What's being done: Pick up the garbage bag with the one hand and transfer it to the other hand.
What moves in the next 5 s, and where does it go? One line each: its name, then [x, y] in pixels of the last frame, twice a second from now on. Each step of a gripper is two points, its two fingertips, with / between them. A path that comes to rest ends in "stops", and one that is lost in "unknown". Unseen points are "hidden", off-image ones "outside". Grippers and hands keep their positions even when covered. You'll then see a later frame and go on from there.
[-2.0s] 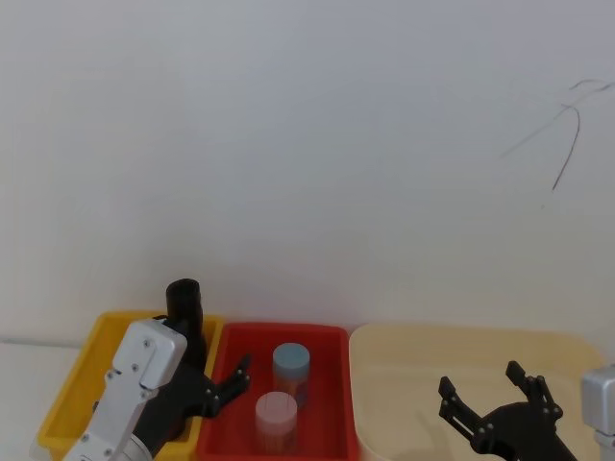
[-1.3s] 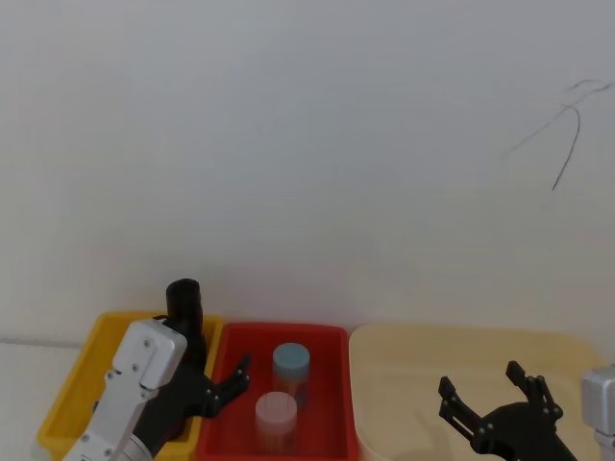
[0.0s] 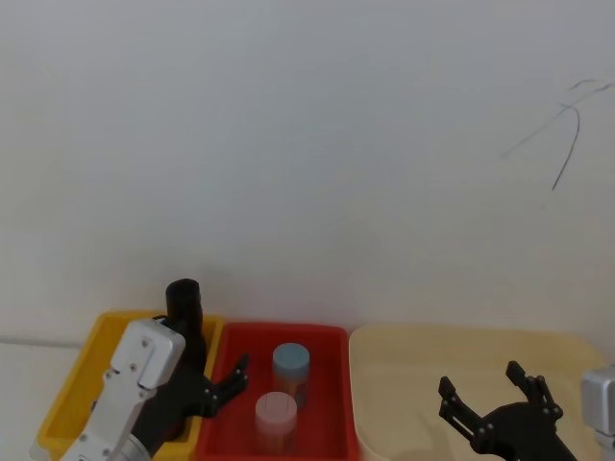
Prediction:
black garbage bag roll: [162, 378] [162, 378] [162, 378] [162, 378] [162, 378] [162, 378] [162, 378] [162, 378] [164, 378] [166, 377] [175, 348]
robot's left gripper: [186, 325]/[245, 359] [156, 335]/[214, 368] [129, 354]/[184, 386] [116, 354]/[171, 383] [121, 349]/[175, 376] [131, 345]/[184, 371] [144, 336]/[196, 361] [151, 334]/[202, 359] [162, 338]/[197, 355] [169, 340]/[191, 351] [181, 317]/[201, 328]
robot's right gripper: [442, 381]/[507, 364] [442, 381]/[507, 364] [442, 381]/[507, 364] [442, 381]/[507, 364] [442, 381]/[507, 364] [442, 381]/[507, 364] [442, 381]/[507, 364] [442, 381]/[507, 364] [442, 381]/[507, 364] [442, 381]/[507, 364] [423, 380]/[484, 357]

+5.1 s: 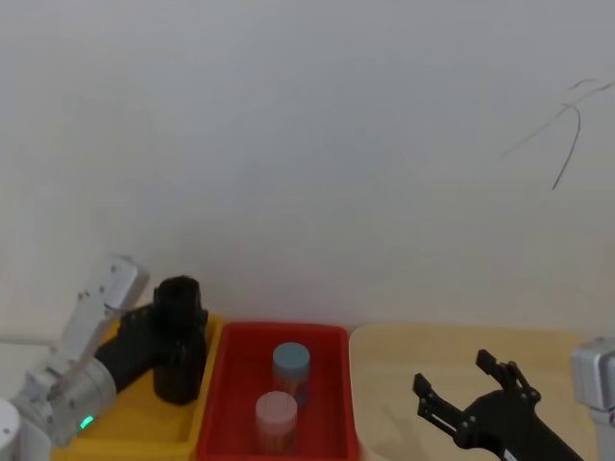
black garbage bag roll: [177, 341] [191, 298] [217, 296] [253, 321] [283, 342] [288, 349] [294, 355] [298, 361] [302, 364] [306, 368] [308, 367]
robot's left gripper: [183, 305]/[203, 317] [196, 247]/[214, 261] [230, 252]/[246, 270] [280, 290]/[292, 310] [306, 298]/[318, 319] [317, 301]/[328, 324] [328, 313]/[338, 335] [331, 319]/[342, 341] [331, 320]/[341, 343] [338, 323]/[348, 345] [342, 323]/[352, 345]
robot's right gripper: [418, 378]/[478, 354] [384, 379]/[439, 341] [346, 395]/[394, 341] [335, 391]/[380, 335] [330, 396]/[375, 342] [313, 409]/[358, 354] [280, 410]/[325, 353] [251, 413]/[296, 358] [250, 414]/[295, 362] [252, 404]/[297, 355] [253, 391]/[289, 354]

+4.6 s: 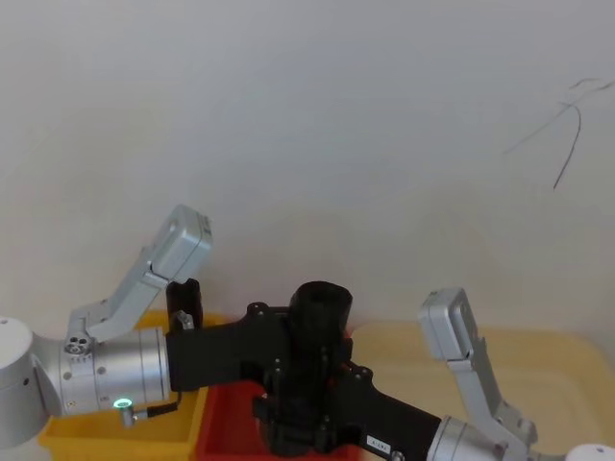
black garbage bag roll: [307, 369] [308, 367] [310, 365] [335, 358] [361, 356] [386, 359] [421, 346] [459, 323] [469, 324] [470, 338] [467, 363]
robot's left gripper: [339, 323]/[349, 346] [342, 323]/[353, 345] [343, 318]/[360, 353] [333, 308]/[361, 365] [313, 297]/[341, 349] [286, 265]/[317, 307] [236, 252]/[272, 284] [191, 266]/[235, 291] [164, 295]/[214, 315] [164, 306]/[215, 324] [164, 308]/[215, 327]
robot's right gripper: [251, 402]/[296, 354] [255, 388]/[286, 356] [259, 382]/[282, 358] [280, 375]/[304, 352] [312, 368]/[336, 346] [338, 382]/[361, 359] [386, 353]/[411, 334] [426, 328]/[453, 314] [439, 336]/[465, 324] [432, 339]/[465, 324] [424, 343]/[472, 322]

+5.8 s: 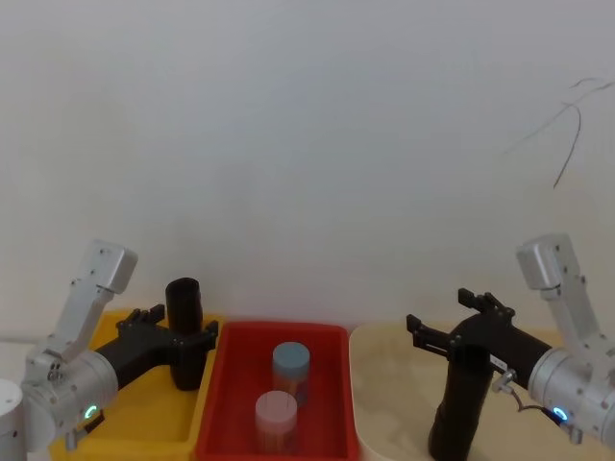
robot's right gripper: [409, 321]/[458, 294] [378, 330]/[424, 297] [337, 388]/[377, 347] [300, 422]/[336, 376] [286, 426]/[321, 380] [281, 424]/[317, 380] [271, 427]/[305, 383] [260, 434]/[293, 388] [248, 434]/[281, 388] [246, 428]/[273, 389] [247, 423]/[269, 392]

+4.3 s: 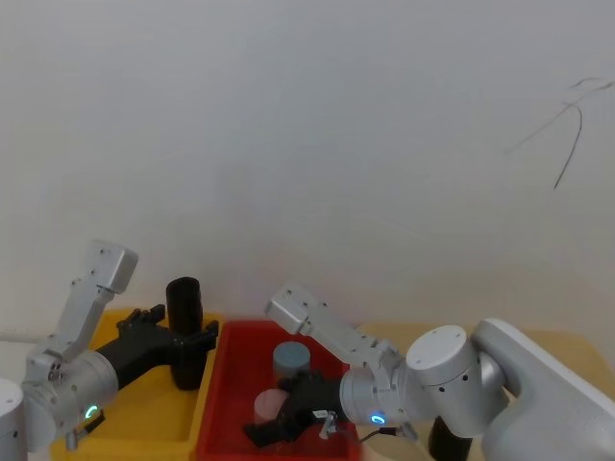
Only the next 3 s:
pink-lidded toothpick jar: [275, 422] [272, 423] [275, 417] [296, 365] [344, 333] [383, 362] [406, 382]
robot's right gripper: [245, 431]/[277, 387] [247, 423]/[269, 393] [250, 414]/[272, 384] [275, 354]/[300, 326] [319, 317]/[346, 290] [371, 310]/[399, 286] [384, 315]/[426, 280]

